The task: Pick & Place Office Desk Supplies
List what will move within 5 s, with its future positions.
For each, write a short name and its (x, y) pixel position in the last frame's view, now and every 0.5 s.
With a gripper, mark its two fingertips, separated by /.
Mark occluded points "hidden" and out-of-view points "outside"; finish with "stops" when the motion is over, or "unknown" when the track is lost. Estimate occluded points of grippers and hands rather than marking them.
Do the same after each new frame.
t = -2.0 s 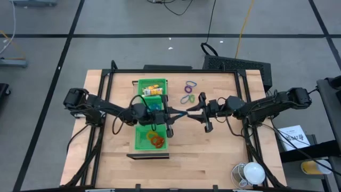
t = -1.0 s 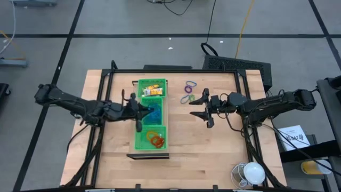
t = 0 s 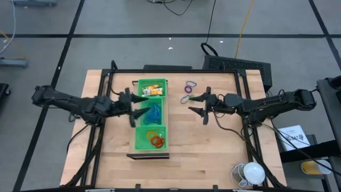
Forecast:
blue rubber band: (191, 84) (191, 84) (191, 84) (191, 84) (191, 84) (189, 88) (187, 92) (185, 97) (184, 103) stops
robot's left gripper: (149, 98)/(151, 108) (143, 97)/(145, 106) (146, 99)/(148, 108) (147, 99)/(149, 108) (147, 99)/(149, 108) (147, 99)/(149, 108) (147, 98)/(149, 108) (153, 99)/(156, 108) (173, 106)/(175, 116) (186, 108)/(188, 118) (187, 106)/(189, 115)
robot's right gripper: (189, 108)/(190, 100) (192, 92)/(195, 88) (192, 88)/(196, 86) (192, 85)/(196, 84) (196, 82)/(197, 82) (192, 80)/(192, 80) (186, 77)/(186, 77) (184, 90)/(184, 90) (182, 102)/(182, 102) (182, 106)/(182, 106) (182, 106)/(182, 106)

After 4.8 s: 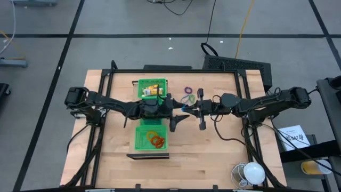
blue rubber band: (184, 108) (183, 102) (187, 96) (186, 100) (186, 99) (184, 103) (185, 106) (185, 107) (185, 107) (184, 107) (181, 108)
robot's left gripper: (187, 106)/(189, 115) (186, 102)/(189, 112) (186, 103)/(188, 114) (184, 100)/(187, 109) (184, 98)/(188, 108) (184, 95)/(188, 105) (186, 99)/(189, 109) (186, 100)/(189, 110) (188, 107)/(189, 111) stops
robot's right gripper: (182, 109)/(182, 109) (183, 105)/(183, 105) (186, 92)/(186, 92) (187, 94)/(187, 94) (185, 100)/(185, 100) (185, 102)/(185, 102) (184, 105)/(184, 105) (184, 104)/(184, 104) (184, 104)/(184, 104) (184, 105)/(184, 105) (186, 107)/(187, 102)

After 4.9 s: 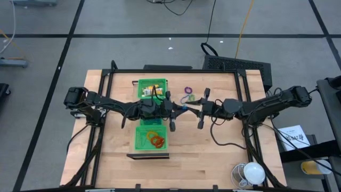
blue rubber band: (184, 108) (169, 107) (159, 108) (157, 109) (155, 110) stops
robot's left gripper: (188, 108)/(189, 109) (177, 106)/(177, 106) (156, 107)/(156, 108) (153, 103)/(156, 108) (151, 99)/(156, 109) (140, 96)/(144, 107) (138, 95)/(142, 105) (138, 93)/(142, 103) (138, 93)/(142, 103) (139, 94)/(142, 103) (147, 94)/(151, 104)
robot's right gripper: (185, 106)/(185, 103) (194, 107)/(196, 98) (194, 107)/(196, 99) (194, 107)/(196, 99) (194, 107)/(196, 99) (191, 101)/(193, 94) (184, 102)/(186, 97) (183, 106)/(185, 102) (185, 104)/(185, 104) (180, 100)/(180, 100) (181, 102)/(181, 102)

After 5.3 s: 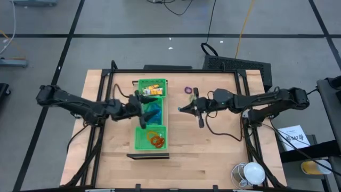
blue rubber band: (180, 109) (181, 112) (181, 114) (181, 115) (179, 114) (166, 109) (155, 107) (150, 107) (152, 109) stops
robot's left gripper: (157, 99)/(160, 110) (180, 108)/(182, 121) (187, 104)/(190, 116) (188, 109)/(189, 115) (187, 113)/(187, 114) (174, 110)/(174, 110) (159, 105)/(159, 105) (157, 105)/(157, 106) (155, 101)/(157, 109) (139, 93)/(142, 102) (136, 93)/(139, 100)
robot's right gripper: (180, 109)/(180, 109) (180, 113)/(180, 113) (181, 116)/(181, 116) (181, 116)/(181, 116) (183, 117)/(182, 113) (192, 114)/(191, 106) (192, 114)/(191, 107) (192, 114)/(191, 107) (192, 114)/(191, 106) (192, 96)/(194, 91) (188, 94)/(191, 90)

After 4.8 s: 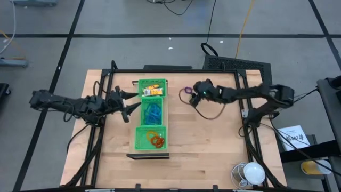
purple coil hair tie: (188, 90) (188, 90) (188, 90) (183, 87) (178, 95) (181, 119) (181, 119) (180, 119) (182, 120) (182, 121) (172, 128)
robot's left gripper: (139, 94)/(142, 103) (136, 93)/(139, 101) (138, 95)/(141, 102) (138, 94)/(141, 102) (138, 94)/(141, 101) (139, 94)/(141, 101) (154, 103)/(155, 113) (176, 111)/(176, 122) (181, 104)/(183, 116) (183, 117)/(183, 120) (181, 117)/(181, 118)
robot's right gripper: (190, 93)/(194, 89) (186, 96)/(189, 92) (188, 95)/(189, 94) (183, 90)/(183, 89) (177, 97)/(177, 96) (181, 121)/(181, 121) (181, 122)/(181, 122) (181, 121)/(181, 121) (182, 125)/(182, 125) (182, 126)/(182, 125) (182, 125)/(181, 121)

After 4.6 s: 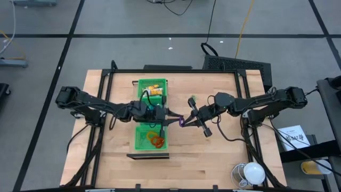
purple coil hair tie: (182, 122) (170, 130) (158, 138) (155, 142) (157, 143) stops
green coil hair tie: (193, 99) (193, 99) (193, 99) (193, 99) (193, 99) (193, 99) (193, 99) (192, 99) (190, 99) (187, 100) (186, 109)
robot's left gripper: (183, 117)/(183, 119) (180, 117)/(179, 117) (161, 129)/(161, 130) (155, 136)/(154, 140) (154, 124)/(153, 135) (143, 111)/(143, 120) (142, 108)/(142, 117) (142, 107)/(142, 117) (143, 106)/(143, 115) (149, 107)/(150, 116) (163, 110)/(163, 119)
robot's right gripper: (182, 125)/(182, 125) (184, 126)/(181, 119) (195, 125)/(191, 115) (193, 127)/(189, 117) (192, 125)/(188, 116) (189, 106)/(192, 98) (191, 102)/(196, 97) (192, 102)/(196, 98) (193, 100)/(194, 100) (185, 101)/(186, 100) (185, 111)/(184, 110)

